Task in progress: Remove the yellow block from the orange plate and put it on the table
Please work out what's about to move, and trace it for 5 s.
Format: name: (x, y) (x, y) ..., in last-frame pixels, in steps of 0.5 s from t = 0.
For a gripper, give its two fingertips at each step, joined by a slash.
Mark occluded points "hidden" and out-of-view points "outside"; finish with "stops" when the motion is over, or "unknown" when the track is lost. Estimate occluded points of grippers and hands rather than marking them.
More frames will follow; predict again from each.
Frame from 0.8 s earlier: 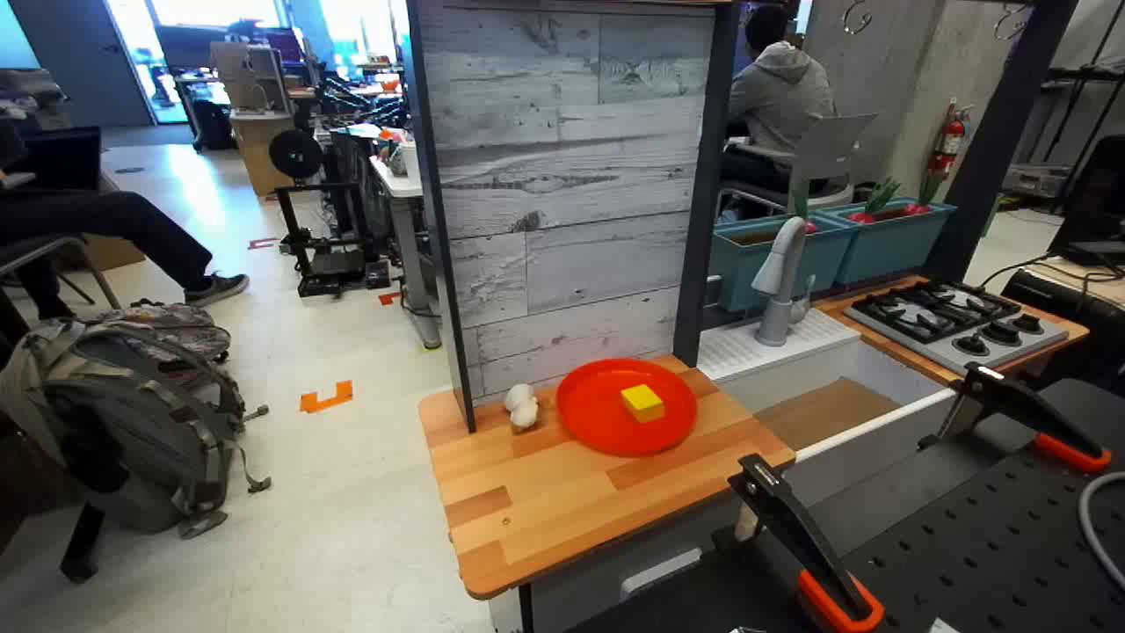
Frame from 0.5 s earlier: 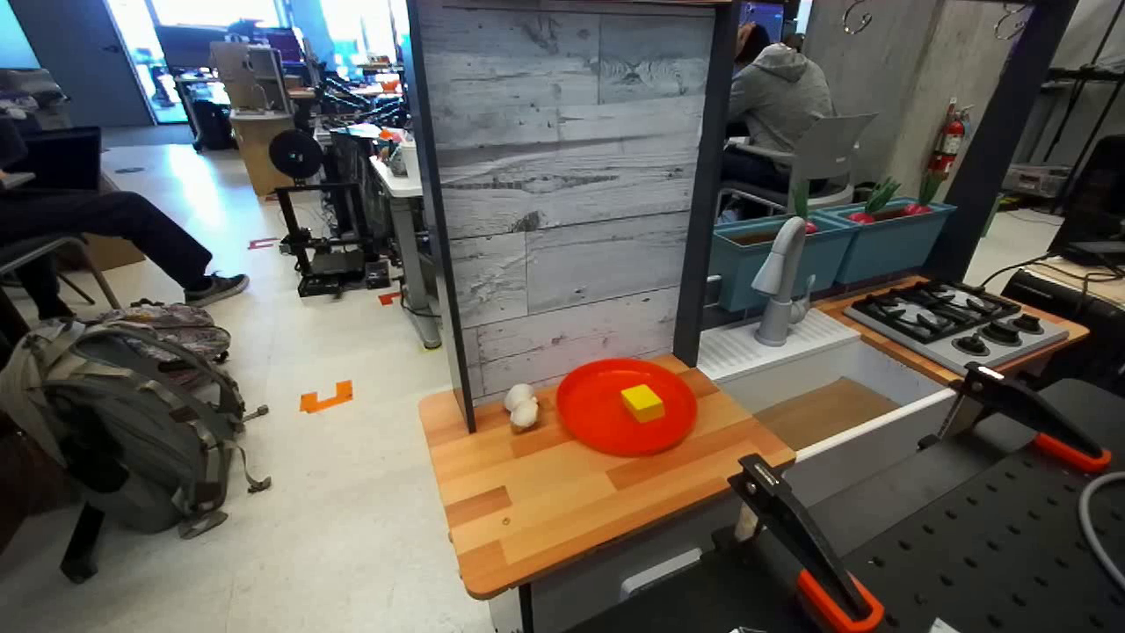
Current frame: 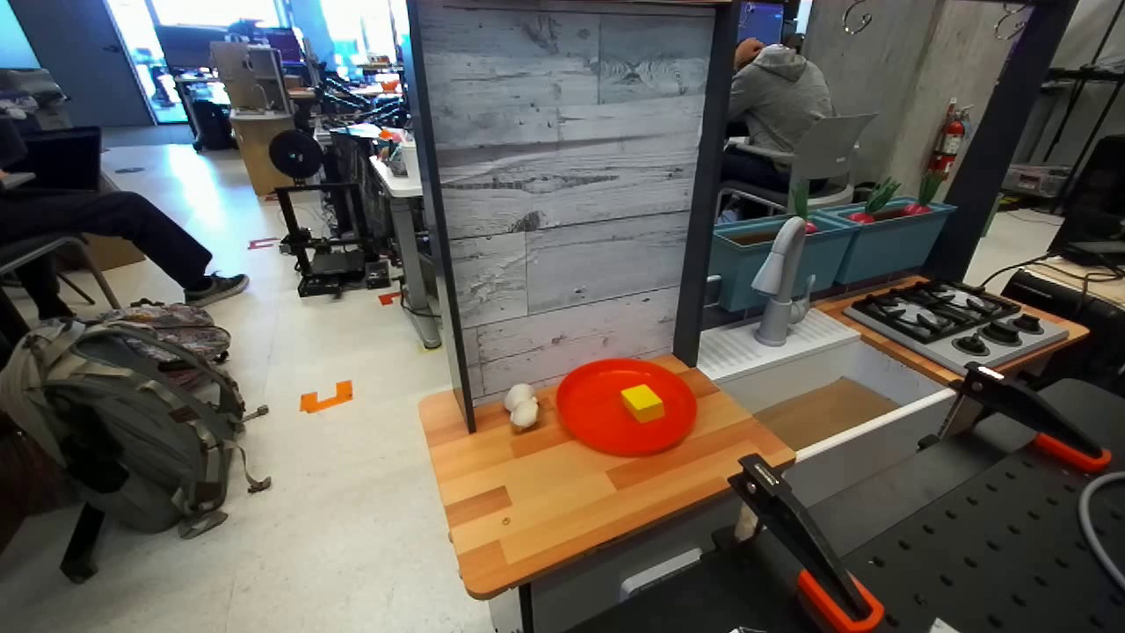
yellow block: (643, 403) (643, 403) (643, 403) (643, 403) (643, 403) (643, 403) (643, 403) (648, 403) (631, 405) (603, 409) (580, 430)
black robot gripper: outside outside outside (759, 280)/(840, 276) (698, 339)/(774, 334) (638, 386)/(710, 380) (620, 405)/(678, 397) (627, 413)/(667, 403) (611, 419)/(645, 407) (581, 424)/(615, 411) (558, 447)/(592, 432)

